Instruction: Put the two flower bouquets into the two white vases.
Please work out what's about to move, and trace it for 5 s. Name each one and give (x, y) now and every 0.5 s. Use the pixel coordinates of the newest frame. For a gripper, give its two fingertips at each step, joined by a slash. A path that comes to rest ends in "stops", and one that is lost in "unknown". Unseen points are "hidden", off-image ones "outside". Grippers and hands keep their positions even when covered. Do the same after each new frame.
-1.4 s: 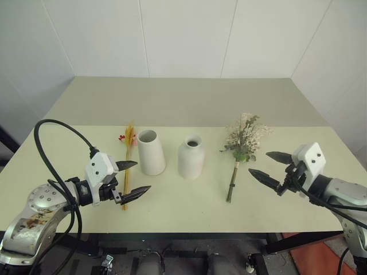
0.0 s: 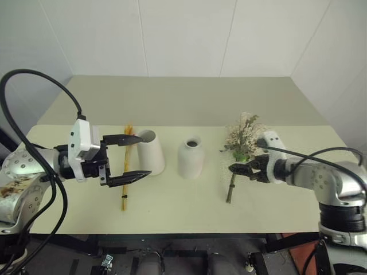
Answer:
white dried flower bouquet with green leaves: (242, 147) (235, 144) (235, 63) (206, 43) (177, 43) (175, 56) (174, 68) (171, 90) (172, 94) (175, 95) (180, 95)
yellow wheat bouquet with red flowers: (127, 160) (127, 160) (122, 162) (120, 163) (119, 163) (119, 163) (119, 163) (119, 163) (117, 163) (118, 162) (120, 162)
left gripper: (143, 139)/(152, 172) (144, 143)/(153, 173) (144, 142)/(153, 173) (142, 141)/(151, 170) (139, 139)/(149, 167) (135, 139)/(146, 166) (136, 138)/(146, 166) (138, 137)/(147, 166) (118, 143)/(133, 165) (107, 157)/(123, 171) (112, 176)/(125, 178)
right gripper: (240, 165)/(228, 167) (232, 159)/(228, 161) (229, 91)/(226, 94) (200, 75)/(197, 77) (171, 74)/(169, 75) (170, 92)/(167, 93) (172, 106)/(169, 107) (189, 104)/(166, 115) (219, 118)/(206, 136) (229, 129)/(224, 153) (225, 134)/(223, 163)

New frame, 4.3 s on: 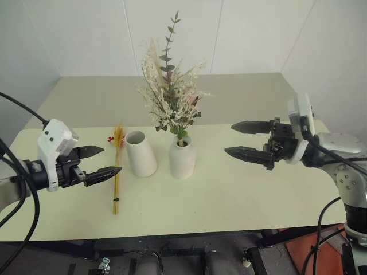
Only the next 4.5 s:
white dried flower bouquet with green leaves: (174, 95) (178, 95) stops
yellow wheat bouquet with red flowers: (118, 163) (119, 162) (118, 161) (107, 113) (115, 41) (144, 50) (137, 77) (115, 98) (109, 100) (106, 100)
left gripper: (104, 150)/(122, 168) (110, 168)/(124, 175) (111, 176)/(119, 177) (105, 137)/(108, 139) (118, 84)/(120, 85) (143, 90)/(146, 91) (142, 112)/(148, 116) (125, 131)/(138, 141) (115, 143)/(128, 159) (123, 146)/(130, 169)
right gripper: (231, 127)/(224, 150) (226, 132)/(223, 159) (224, 137)/(223, 166) (223, 139)/(223, 168) (223, 141)/(221, 169) (226, 142)/(222, 171) (228, 142)/(224, 171) (228, 141)/(224, 170) (234, 141)/(229, 169) (248, 144)/(241, 170)

